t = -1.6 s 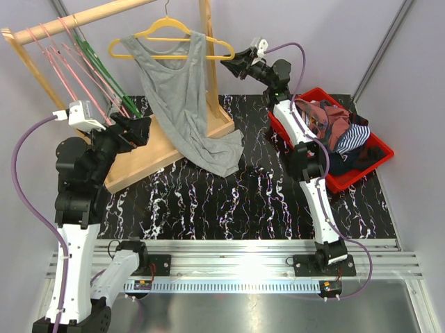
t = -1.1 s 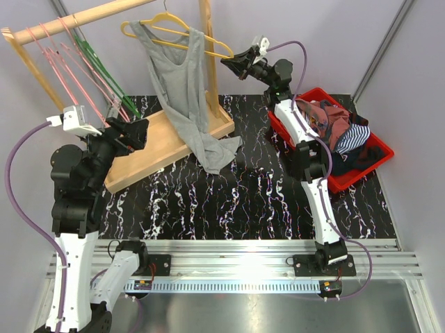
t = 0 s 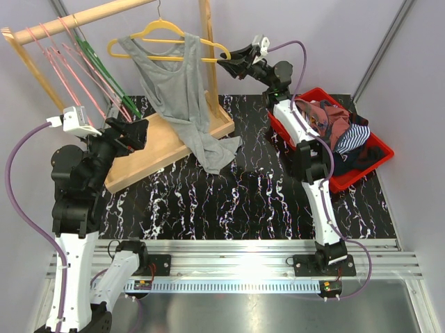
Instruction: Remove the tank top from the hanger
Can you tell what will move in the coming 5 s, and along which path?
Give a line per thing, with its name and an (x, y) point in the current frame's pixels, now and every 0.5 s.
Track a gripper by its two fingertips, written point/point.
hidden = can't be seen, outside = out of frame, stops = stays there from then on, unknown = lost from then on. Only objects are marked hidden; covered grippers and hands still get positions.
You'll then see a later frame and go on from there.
grey tank top: (185, 104) (187, 102) (190, 100) (195, 100) (193, 102) (185, 105) (179, 113) stops
yellow hanger: (168, 44) (170, 41) (173, 38) (180, 37) (177, 40) (165, 46) (149, 54) stops
robot's left gripper: (123, 125)/(146, 119) (123, 125)/(146, 119) (123, 125)/(146, 119) (123, 127)/(146, 121) (123, 128)/(146, 122) (123, 128)/(146, 122) (120, 113)/(139, 104) (122, 50)/(129, 30) (133, 51)/(135, 29) (136, 50)/(139, 29) (138, 45)/(141, 27)
robot's right gripper: (217, 62)/(220, 56) (218, 57)/(218, 57) (220, 41)/(220, 41) (225, 26)/(225, 26) (222, 37)/(222, 37) (211, 50)/(211, 50) (187, 64)/(187, 64) (190, 62)/(190, 62) (190, 63)/(190, 63) (190, 65)/(190, 65) (189, 67)/(189, 67)

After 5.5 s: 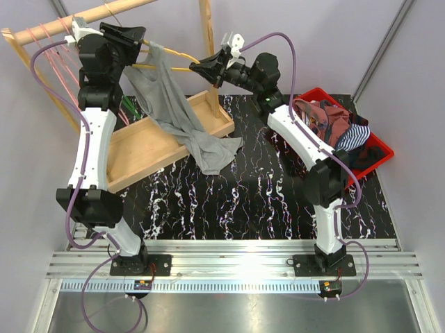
grey tank top: (177, 114) (178, 113) (182, 119) (188, 122) (189, 118) (192, 117) (203, 125) (213, 136) (216, 140) stops
yellow hanger: (147, 53) (148, 52) (151, 59) (154, 67) (163, 78) (172, 89) (186, 108) (200, 129) (201, 139) (200, 142) (197, 147)
robot's left gripper: (140, 37)/(142, 28) (142, 34)/(144, 27) (145, 42)/(147, 36) (144, 52)/(146, 46) (154, 71)/(155, 69) (166, 83)/(167, 82) (175, 98)/(176, 98) (195, 126)/(196, 127) (197, 131)/(197, 132) (197, 134)/(197, 134) (191, 142)/(192, 142)
robot's right gripper: (190, 66)/(190, 66) (191, 67)/(191, 67) (194, 78)/(194, 78) (186, 102)/(186, 102) (188, 126)/(188, 122) (198, 171)/(197, 144) (222, 145)/(229, 117) (229, 112)/(240, 93) (221, 118)/(231, 104) (222, 111)/(223, 108) (238, 100)/(238, 100)

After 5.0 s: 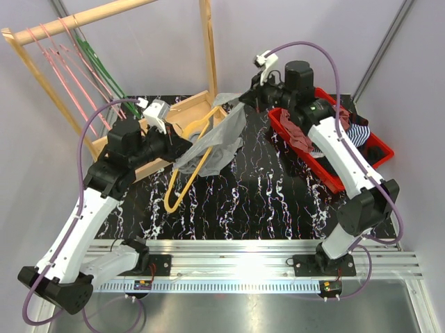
grey tank top: (216, 141) (223, 141) (222, 150) (217, 155) (217, 162) (224, 173) (231, 177) stops
yellow hanger: (197, 148) (201, 152) (212, 134) (215, 109) (213, 96) (215, 96) (211, 116) (198, 157) (199, 174) (206, 179) (208, 178)
robot's left gripper: (191, 143)/(192, 143) (194, 152)/(195, 153) (201, 135)/(202, 135) (205, 112)/(206, 112) (202, 108)/(203, 109) (205, 97)/(206, 98) (198, 122)/(199, 122) (190, 158)/(191, 159) (197, 173)/(198, 174) (201, 176)/(201, 177) (203, 173)/(204, 174)
robot's right gripper: (241, 98)/(241, 98) (261, 92)/(261, 92) (253, 125)/(253, 125) (233, 152)/(233, 152) (234, 140)/(234, 140) (236, 148)/(236, 148) (253, 153)/(253, 151) (260, 164)/(258, 144) (239, 171)/(230, 150) (226, 169)/(219, 151) (210, 165)/(205, 144)

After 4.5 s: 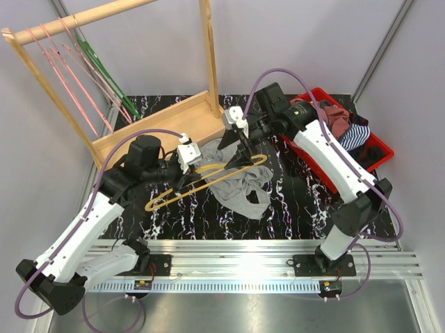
yellow hanger: (206, 179) (208, 178) (210, 177) (211, 178) (211, 178) (211, 178) (215, 179) (232, 174) (234, 170) (234, 168) (223, 163)
robot's left gripper: (201, 176)/(201, 177) (203, 173)/(204, 174) (204, 173)/(204, 174) (204, 175)/(204, 176) (203, 176)/(204, 176) (204, 175)/(205, 176) (200, 161)/(210, 183) (197, 167)/(206, 193) (195, 173)/(201, 197) (195, 180)/(196, 183) (188, 178)/(188, 178)
robot's right gripper: (224, 167)/(218, 149) (209, 165)/(204, 144) (204, 156)/(203, 149) (207, 163)/(204, 152) (229, 163)/(224, 143) (220, 177)/(215, 165) (223, 171)/(223, 171) (241, 169)/(241, 169) (243, 164)/(243, 164) (243, 162)/(243, 162) (250, 169)/(243, 145)

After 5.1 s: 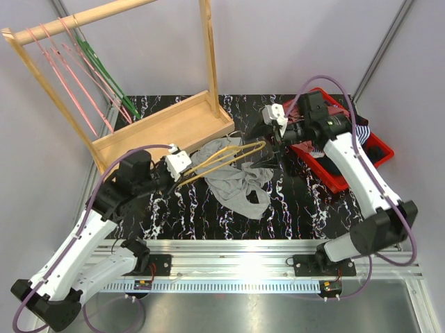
grey tank top: (230, 178) (230, 178) (230, 178) (230, 178) (230, 178) (230, 178) (230, 178) (230, 178) (230, 178) (231, 176) (247, 151)
yellow hanger: (217, 160) (178, 126) (147, 90) (131, 63) (125, 58) (128, 59) (128, 63) stops
robot's left gripper: (186, 178)/(186, 178) (171, 161)/(171, 161) (148, 125)/(148, 125) (141, 95)/(141, 95) (138, 80)/(138, 80) (140, 81)/(140, 81) (133, 91)/(151, 76) (123, 98)/(143, 80) (117, 123)/(139, 110) (109, 140)/(133, 131) (107, 142)/(132, 136)
robot's right gripper: (250, 165)/(246, 140) (252, 127)/(267, 109) (251, 122)/(268, 108) (251, 121)/(268, 108) (250, 120)/(267, 108) (249, 125)/(265, 112) (247, 141)/(257, 123) (250, 169)/(249, 144) (239, 202)/(229, 181) (235, 196)/(233, 190) (248, 153)/(248, 153)

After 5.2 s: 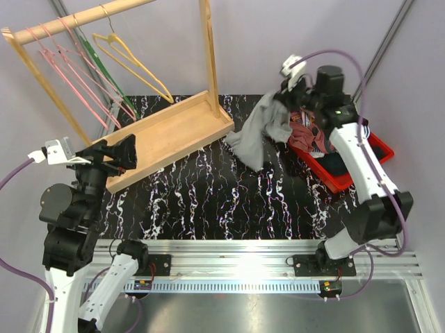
grey tank top: (261, 129) (321, 79) (328, 95) (316, 110) (309, 119) (310, 119) (315, 118) stops
robot's left gripper: (106, 139)/(132, 134) (106, 136)/(133, 132) (109, 135)/(136, 131) (110, 134)/(137, 131) (114, 134)/(141, 131) (120, 139)/(146, 135) (122, 145)/(147, 140) (116, 152)/(143, 145) (107, 165)/(133, 154) (101, 180)/(127, 166) (101, 183)/(126, 168)
robot's right gripper: (275, 95)/(275, 95) (345, 26)/(345, 26) (363, 47)/(363, 47) (329, 102)/(329, 102) (317, 133)/(317, 133) (311, 136)/(320, 133) (316, 126)/(335, 119) (321, 107)/(345, 103) (326, 106)/(350, 107) (335, 109)/(360, 115) (337, 115)/(361, 121)

